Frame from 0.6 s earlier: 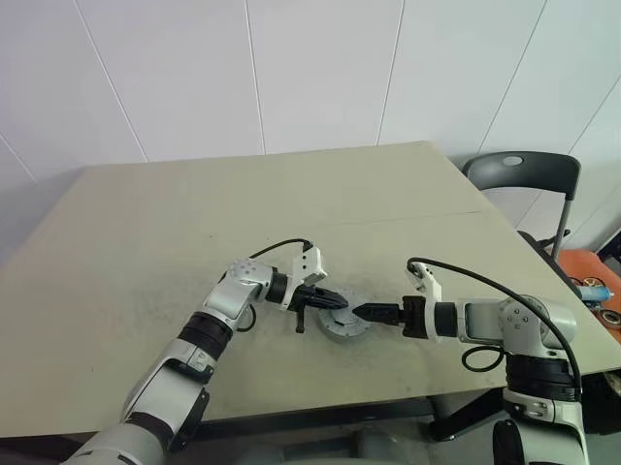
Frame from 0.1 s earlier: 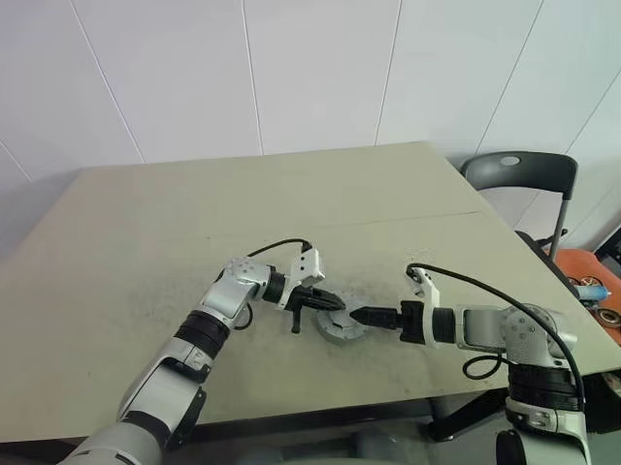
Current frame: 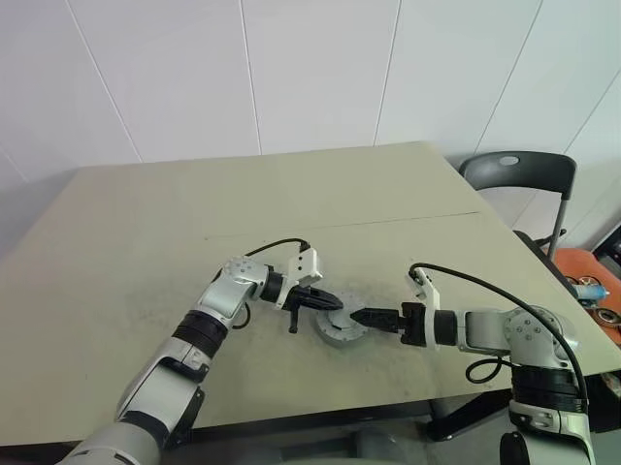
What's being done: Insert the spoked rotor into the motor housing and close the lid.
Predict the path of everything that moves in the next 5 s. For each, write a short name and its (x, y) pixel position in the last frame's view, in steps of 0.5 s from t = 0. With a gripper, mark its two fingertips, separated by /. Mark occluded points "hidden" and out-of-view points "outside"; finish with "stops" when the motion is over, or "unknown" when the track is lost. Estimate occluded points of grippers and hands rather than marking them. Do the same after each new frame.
round gray motor housing with lid: (342, 319) (331, 319) (321, 319) (312, 319) (307, 309) (309, 278) (321, 244) (315, 232) (308, 233) (304, 235) (293, 230)
left gripper: (343, 306)/(342, 304) (340, 306)/(338, 303) (336, 304)/(333, 301) (332, 297)/(329, 294) (323, 272)/(321, 271) (280, 237)/(277, 241) (287, 238)/(282, 247) (296, 233)/(289, 254) (306, 224)/(300, 249) (312, 224)/(305, 247) (300, 220)/(295, 241)
right gripper: (349, 316)/(351, 317) (338, 307)/(349, 320) (331, 309)/(344, 325) (329, 321)/(337, 329) (325, 306)/(332, 315) (327, 270)/(330, 284) (341, 238)/(342, 256) (335, 226)/(336, 245) (328, 228)/(329, 247) (324, 229)/(325, 248) (325, 222)/(325, 243)

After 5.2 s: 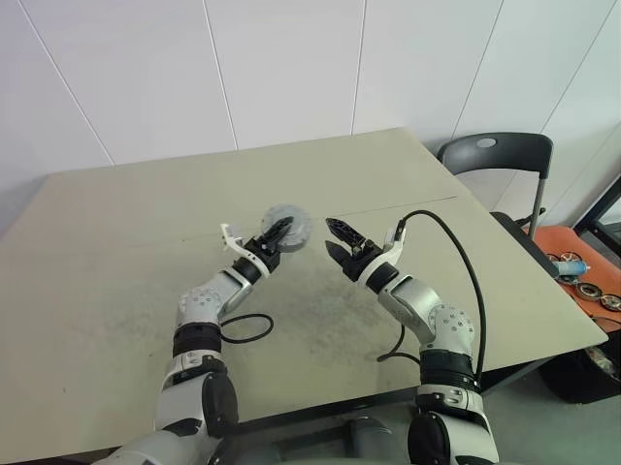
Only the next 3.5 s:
round gray motor housing with lid: (286, 228) (229, 239) (172, 251) (152, 261) (159, 261) (158, 259) (162, 257) (166, 256)
left gripper: (293, 217)/(289, 237) (235, 221)/(234, 240) (177, 226)/(180, 242) (140, 266)/(111, 285) (203, 209)/(168, 213) (259, 217)/(229, 208) (287, 248)/(259, 229) (313, 274)/(287, 248)
right gripper: (326, 218)/(325, 240) (324, 218)/(324, 240) (323, 217)/(322, 239) (323, 217)/(323, 239) (324, 227)/(326, 236) (337, 242)/(361, 240) (343, 251)/(370, 240) (348, 260)/(378, 241)

